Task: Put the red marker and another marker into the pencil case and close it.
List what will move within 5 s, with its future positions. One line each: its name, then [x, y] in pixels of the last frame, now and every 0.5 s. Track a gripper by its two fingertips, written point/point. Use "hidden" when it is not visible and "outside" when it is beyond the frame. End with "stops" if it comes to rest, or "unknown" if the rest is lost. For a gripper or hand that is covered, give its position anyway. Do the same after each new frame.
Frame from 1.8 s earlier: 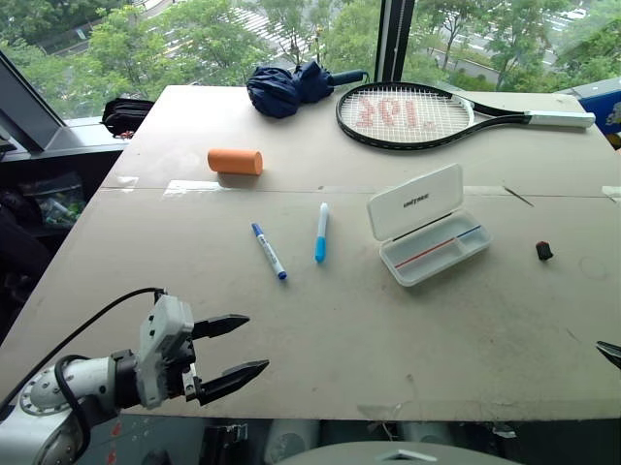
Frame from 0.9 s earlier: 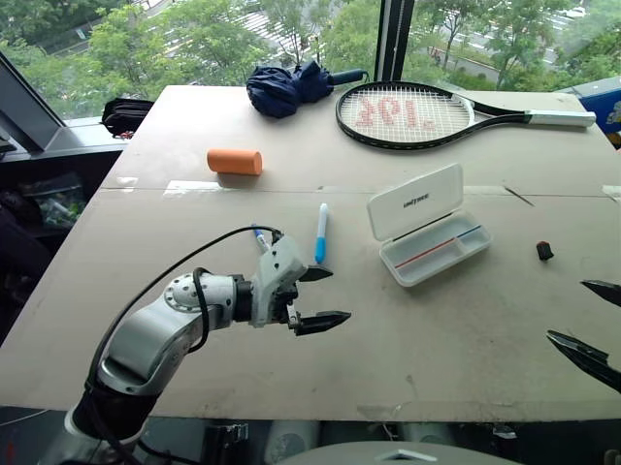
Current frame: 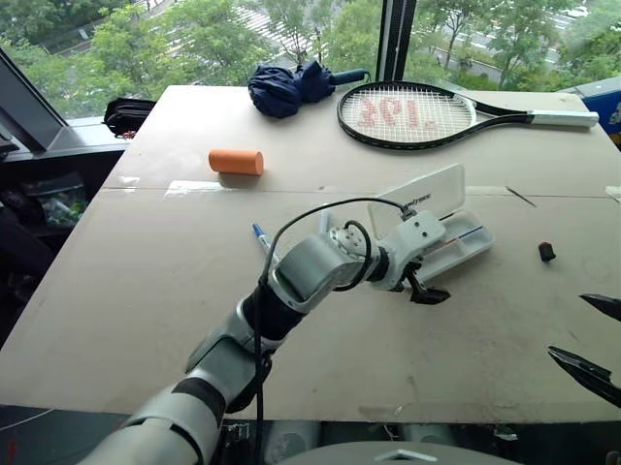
white plastic pencil case: [431, 227] [431, 227] [417, 230] [411, 232] stops
white marker with dark blue cap: [271, 251] [271, 251] [271, 251] hidden hidden [269, 250] [263, 246] [317, 238] [402, 232] stops
left robot gripper: [428, 260]/[451, 295] [427, 260]/[442, 283] [392, 255]/[402, 276] [365, 244]/[376, 276] [309, 235]/[337, 264] [245, 239]/[287, 240] [252, 235]/[273, 237] [315, 229]/[324, 235] [403, 226]/[409, 237] [413, 210]/[415, 242] [324, 212]/[349, 232]
right robot gripper: [579, 295]/[547, 348] [571, 291]/[540, 345] [560, 291]/[528, 343] [551, 289]/[519, 341] [529, 273]/[502, 327] [504, 255]/[484, 314] [511, 273]/[494, 331] [528, 287]/[503, 344] [548, 291]/[508, 343] [559, 292]/[514, 337] [518, 261]/[480, 305]

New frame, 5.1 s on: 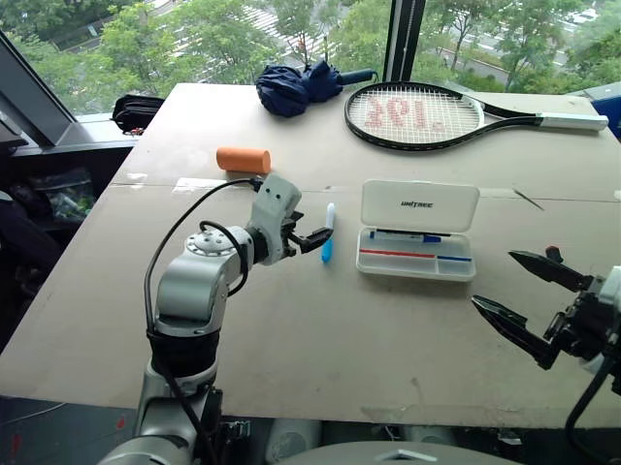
white marker with light blue cap: [324, 233] [324, 233] [316, 232] [383, 253] [396, 260] stops
small black and red eraser: [548, 253] [548, 253] [548, 253] [548, 253] [548, 253] [548, 253] [548, 253] [544, 250] [520, 236] [486, 246] [450, 262]
left robot gripper: [302, 214]/[333, 230] [314, 235]/[343, 239] [310, 233]/[322, 239] [372, 246]/[378, 260] [385, 250]/[389, 268] [386, 231]/[390, 264] [378, 230]/[386, 276] [372, 235]/[384, 288] [361, 237]/[372, 289] [349, 245]/[361, 297] [337, 256]/[350, 307]
right robot gripper: [507, 253]/[472, 297] [493, 271]/[468, 328] [511, 281]/[481, 334] [528, 295]/[493, 346] [538, 307]/[496, 356] [539, 300]/[496, 348] [551, 269]/[514, 294] [552, 241]/[528, 246] [514, 231]/[503, 238] [480, 237]/[474, 251] [448, 248]/[445, 270]

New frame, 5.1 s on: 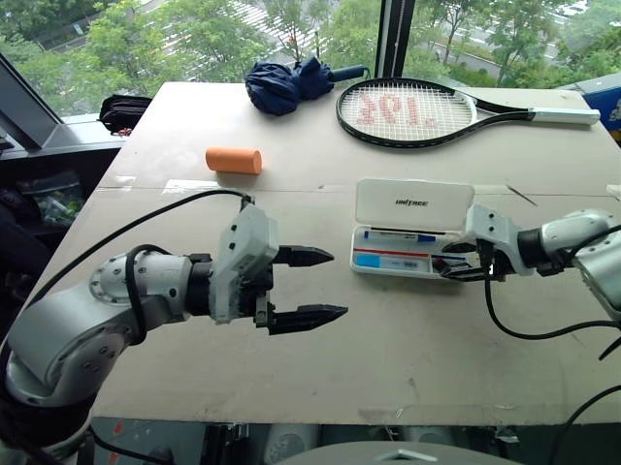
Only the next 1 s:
left robot gripper: [335, 258]/[348, 309] [331, 253]/[348, 301] [319, 264]/[341, 310]
right robot gripper: [441, 250]/[440, 274] [478, 160]/[475, 164] [430, 194]/[426, 199]

